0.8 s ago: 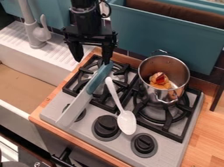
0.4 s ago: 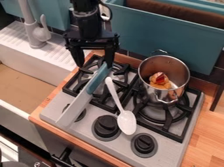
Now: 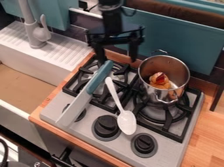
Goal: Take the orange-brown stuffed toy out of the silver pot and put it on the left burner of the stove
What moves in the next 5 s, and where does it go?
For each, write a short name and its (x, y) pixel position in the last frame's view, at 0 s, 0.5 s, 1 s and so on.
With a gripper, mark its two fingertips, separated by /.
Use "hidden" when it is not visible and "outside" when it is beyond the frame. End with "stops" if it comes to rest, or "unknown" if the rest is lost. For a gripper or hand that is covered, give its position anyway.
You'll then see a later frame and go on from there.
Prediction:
orange-brown stuffed toy: (160, 82) (160, 82) (160, 82) (160, 83) (159, 83) (160, 83) (161, 84) (159, 84) (156, 77) (143, 65) (125, 49)
black robot gripper: (102, 63)/(133, 62) (116, 70)/(147, 69) (130, 76)/(160, 75) (143, 82)/(174, 82) (146, 85)/(176, 86) (146, 88)/(176, 89) (154, 89)/(173, 90) (160, 90)/(167, 90) (160, 77)/(165, 77) (147, 60)/(152, 60) (125, 43)/(131, 43)

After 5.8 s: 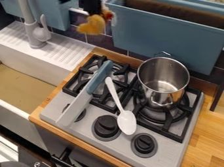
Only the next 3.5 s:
orange-brown stuffed toy: (96, 23) (86, 39) (90, 60) (96, 68) (101, 74) (100, 83) (101, 87) (102, 89)
black robot gripper: (91, 15)/(97, 15) (83, 36)/(88, 35) (87, 57)/(93, 56) (93, 66)/(99, 65) (99, 73)/(105, 72) (100, 83)/(105, 82) (98, 82)/(112, 81) (93, 77)/(120, 75)

